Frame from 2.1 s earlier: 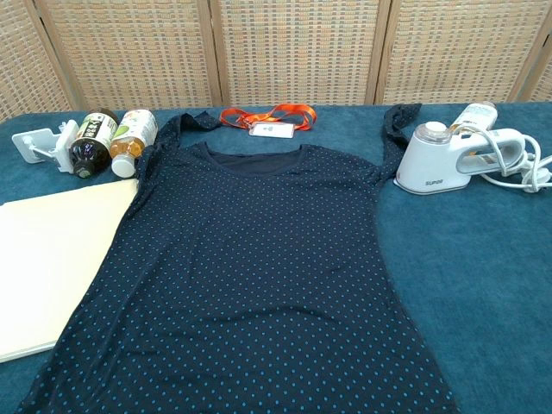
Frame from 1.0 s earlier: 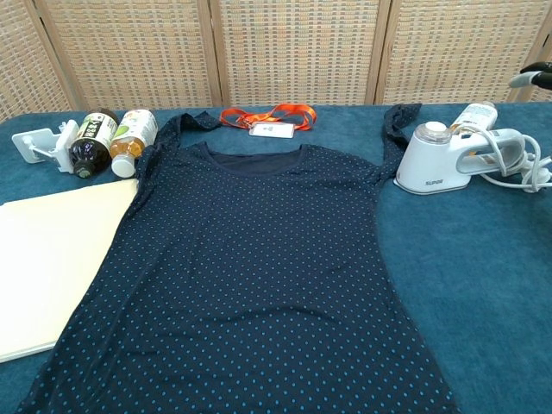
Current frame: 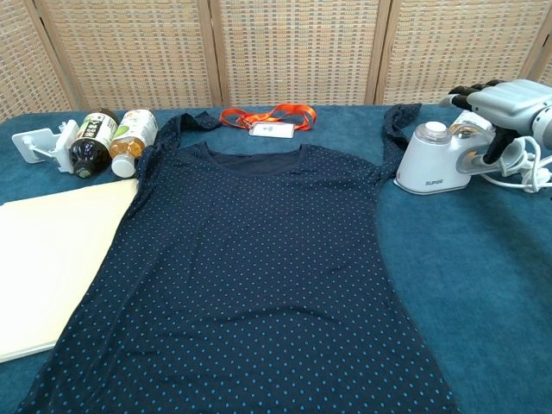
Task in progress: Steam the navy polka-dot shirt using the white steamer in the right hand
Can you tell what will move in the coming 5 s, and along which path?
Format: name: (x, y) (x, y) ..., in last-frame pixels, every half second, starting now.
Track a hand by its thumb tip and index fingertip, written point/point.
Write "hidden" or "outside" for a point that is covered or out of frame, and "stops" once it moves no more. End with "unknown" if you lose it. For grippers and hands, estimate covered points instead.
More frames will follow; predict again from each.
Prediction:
white handheld steamer: (452, 159) (444, 155) (430, 152) (452, 129) (468, 86) (414, 118) (318, 205) (264, 272) (254, 312) (287, 299) (337, 262)
right robot hand: (486, 162)/(440, 104) (465, 158)/(419, 108) (453, 160)/(428, 132) (479, 137)/(453, 109) (498, 91)/(471, 60) (445, 117)/(409, 83) (354, 196)/(307, 163) (304, 254)/(250, 226) (295, 289)/(239, 264) (325, 279)/(273, 255) (373, 248)/(326, 224)

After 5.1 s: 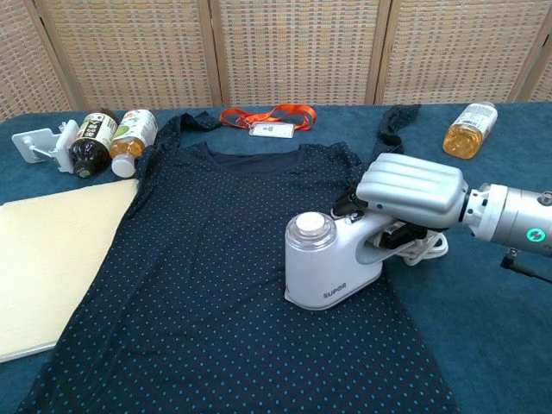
white handheld steamer: (348, 254) (311, 302) (305, 368) (338, 292) (349, 200) (360, 169) (351, 189) (328, 226) (306, 283) (314, 279) (340, 223)
right robot hand: (382, 241)/(336, 218) (355, 282)/(304, 258) (352, 336)/(289, 316) (370, 267)/(323, 246) (378, 189)/(343, 165) (386, 165)/(359, 141) (381, 190)/(356, 165) (364, 227)/(332, 201) (350, 274)/(307, 247) (356, 268)/(315, 241) (373, 218)/(342, 193)

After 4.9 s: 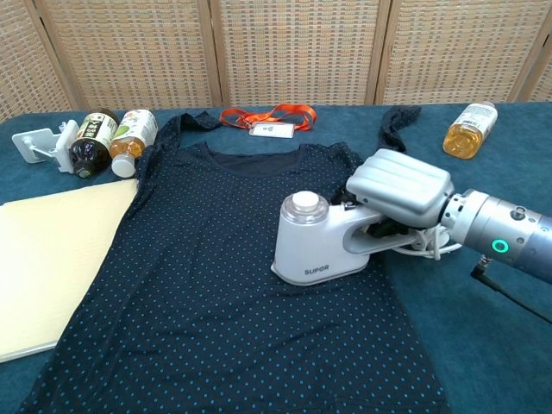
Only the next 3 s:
white handheld steamer: (336, 238) (356, 161) (454, 107) (479, 155) (481, 176) stops
right robot hand: (369, 231)/(336, 206) (389, 165)/(362, 140) (488, 114)/(465, 88) (510, 154)/(479, 126) (529, 183)/(467, 123) (533, 199)/(460, 126) (550, 160)/(540, 85)

